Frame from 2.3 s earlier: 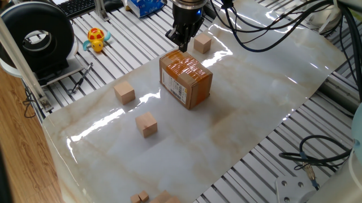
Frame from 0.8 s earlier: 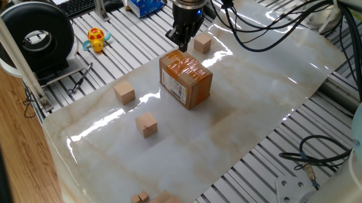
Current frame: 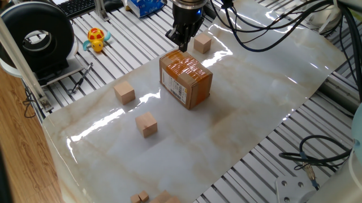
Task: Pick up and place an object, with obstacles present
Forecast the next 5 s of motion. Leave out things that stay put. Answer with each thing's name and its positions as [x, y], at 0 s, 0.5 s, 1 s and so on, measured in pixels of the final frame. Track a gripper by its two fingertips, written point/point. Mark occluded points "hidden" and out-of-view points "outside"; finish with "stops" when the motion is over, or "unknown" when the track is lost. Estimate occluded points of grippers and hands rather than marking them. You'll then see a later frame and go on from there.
gripper: [182, 50]/[183, 50] [182, 50]/[183, 50] [182, 50]/[182, 50] [180, 50]/[180, 49] [177, 50]/[177, 50] [172, 52]/[185, 44] [172, 52]/[186, 42] [173, 52]/[187, 43] stops

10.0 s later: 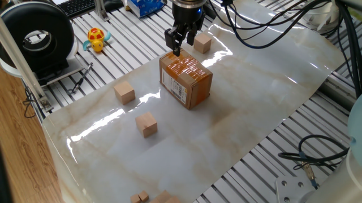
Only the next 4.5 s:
gripper: [176, 54]/[189, 44] [176, 54]/[189, 44] [176, 53]/[189, 44] [177, 53]/[189, 43] [177, 53]/[189, 43] [177, 52]/[190, 43] [178, 52]/[190, 43] [168, 53]/[179, 45] [160, 50]/[173, 42] [148, 57]/[162, 49]

